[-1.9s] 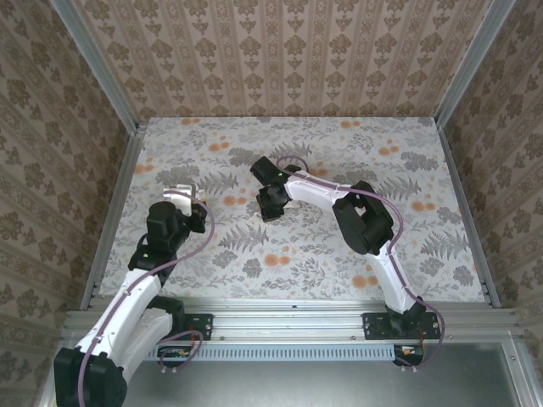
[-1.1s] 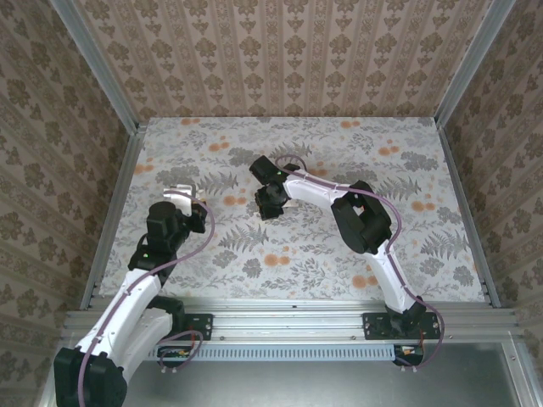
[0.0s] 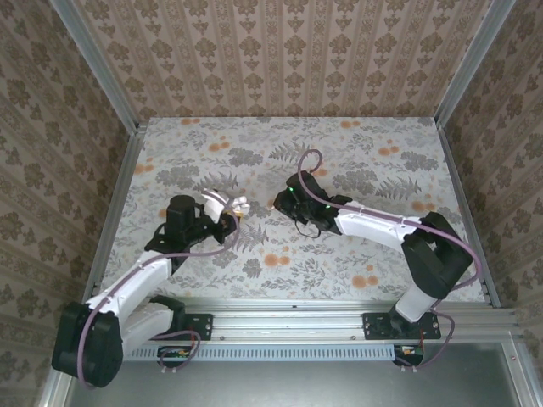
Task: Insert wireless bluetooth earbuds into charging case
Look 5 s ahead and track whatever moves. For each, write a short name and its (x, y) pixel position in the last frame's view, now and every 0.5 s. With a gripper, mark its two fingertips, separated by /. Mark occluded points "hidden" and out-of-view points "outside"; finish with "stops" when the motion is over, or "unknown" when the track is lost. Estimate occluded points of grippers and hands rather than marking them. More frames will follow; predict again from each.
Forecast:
white charging case: (240, 205) (256, 206) (262, 204) (261, 204) (261, 204) (261, 203) (260, 202) (260, 200) (259, 198) (256, 196) (251, 194)
white earbud: (271, 209) hidden hidden hidden hidden hidden hidden hidden (274, 221) (288, 222) (305, 222)
robot's left gripper: (238, 211)/(241, 213) (257, 217)/(260, 221) (259, 208)/(261, 213) (257, 209)/(260, 213) (258, 210)/(261, 214) (258, 209)/(261, 213) (257, 206)/(260, 210) (257, 204)/(260, 208) (259, 205)/(262, 209) (257, 202)/(260, 206) (249, 201)/(252, 205)
robot's right gripper: (278, 202)/(283, 205) (280, 199)/(285, 200) (277, 201)/(282, 202) (277, 199)/(282, 200) (272, 195)/(277, 196) (271, 197)/(276, 198) (269, 199)/(274, 200) (267, 199)/(273, 199) (266, 195)/(272, 196) (269, 192)/(278, 195) (286, 201)/(297, 199)

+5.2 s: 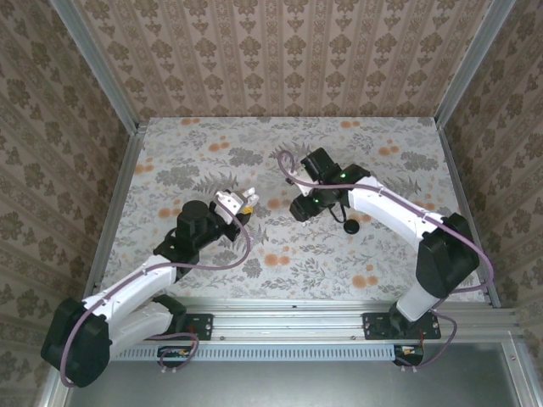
white charging case: (250, 197) (249, 199) (249, 199) (248, 199) (248, 199) (250, 199) (259, 191) (265, 186) stops
white earbud: (305, 222) hidden hidden hidden hidden hidden (287, 189) (277, 175) (273, 174) (274, 177) (274, 179)
robot's left gripper: (247, 203)/(251, 207) (247, 206)/(251, 209) (245, 205)/(249, 209) (245, 205)/(249, 209) (245, 205)/(248, 209) (248, 205)/(251, 209) (259, 197)/(262, 200) (265, 193)/(268, 197) stops
robot's right gripper: (296, 212)/(307, 204) (308, 223)/(307, 209) (305, 226)/(300, 213) (305, 227)/(302, 217) (305, 224)/(303, 220) (300, 216)/(299, 211) (285, 192)/(287, 187) (277, 175)/(280, 171) (273, 177)/(275, 173) stops

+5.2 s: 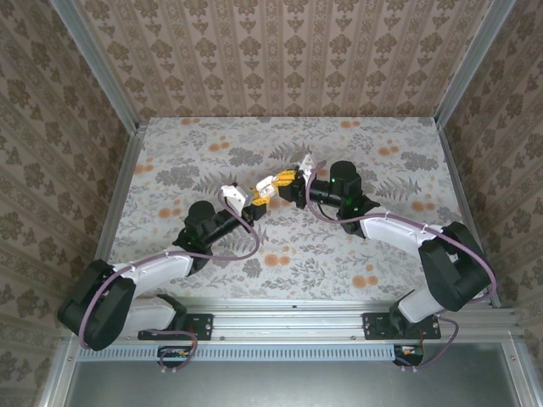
white charging case: (266, 187) (266, 187) (266, 187) (266, 186) (266, 185) (271, 191) (278, 199) (280, 201) (282, 202) stops
white earbud: (274, 180) (272, 183) (270, 186) (270, 186) (270, 185) (276, 192) (283, 199) (285, 202) (287, 203) hidden hidden
robot's left gripper: (266, 192)/(269, 196) (266, 195)/(270, 198) (266, 194)/(269, 197) (266, 193)/(269, 197) (266, 192)/(269, 196) (270, 198)/(273, 202) (277, 204)/(279, 209) stops
robot's right gripper: (274, 183)/(276, 179) (272, 189)/(275, 183) (271, 190)/(275, 181) (270, 190)/(275, 178) (277, 179)/(283, 168) (289, 191)/(297, 174) (285, 214)/(288, 190) (287, 210)/(288, 190) (295, 213)/(297, 188) (286, 216)/(287, 194) (296, 215)/(296, 195)

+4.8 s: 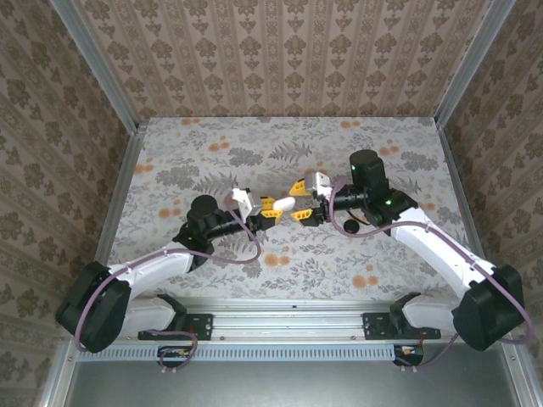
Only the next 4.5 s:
white charging case: (283, 204) (287, 198) (300, 206) (299, 210) (299, 215) stops
robot's left gripper: (281, 206)/(283, 211) (285, 200)/(287, 203) (300, 209)/(303, 208) (299, 215)/(304, 213) (292, 218)/(303, 213) (237, 197)/(258, 190) (153, 202)/(183, 193) (157, 206)/(186, 200) (158, 195)/(187, 191) (159, 195)/(188, 191)
robot's right gripper: (291, 215)/(290, 195) (305, 201)/(312, 185) (339, 186)/(353, 187) (340, 193)/(355, 197) (342, 191)/(357, 195) (350, 184)/(373, 190) (372, 194)/(401, 197) (359, 193)/(387, 191) stops

